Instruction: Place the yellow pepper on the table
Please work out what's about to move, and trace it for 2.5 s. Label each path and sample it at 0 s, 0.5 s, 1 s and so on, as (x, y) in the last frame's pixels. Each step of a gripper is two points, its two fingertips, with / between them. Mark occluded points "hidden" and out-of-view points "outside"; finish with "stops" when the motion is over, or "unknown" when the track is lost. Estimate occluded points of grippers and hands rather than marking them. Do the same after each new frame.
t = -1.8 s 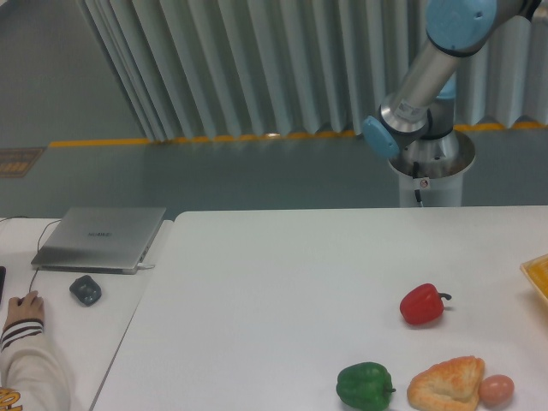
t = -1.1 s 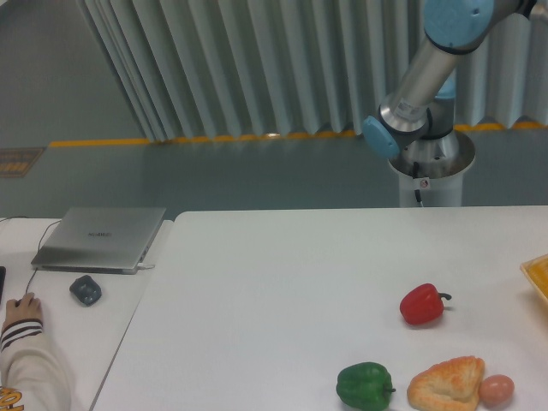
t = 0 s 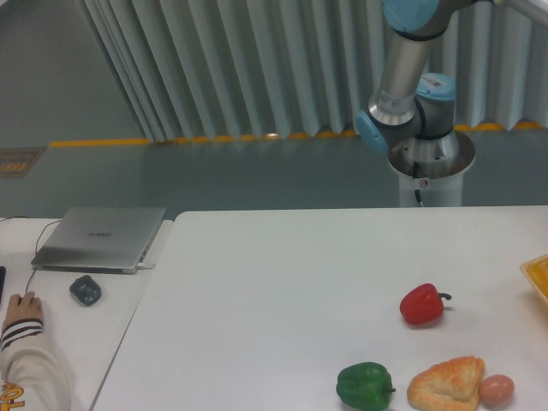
yellow bell pepper: hidden (535, 278) (500, 301) (497, 312) (485, 307) (473, 302)
gripper: outside outside/(535, 268) (512, 304)/(493, 291) (512, 315)/(492, 302) (531, 319)/(484, 292) (530, 320)/(484, 293)

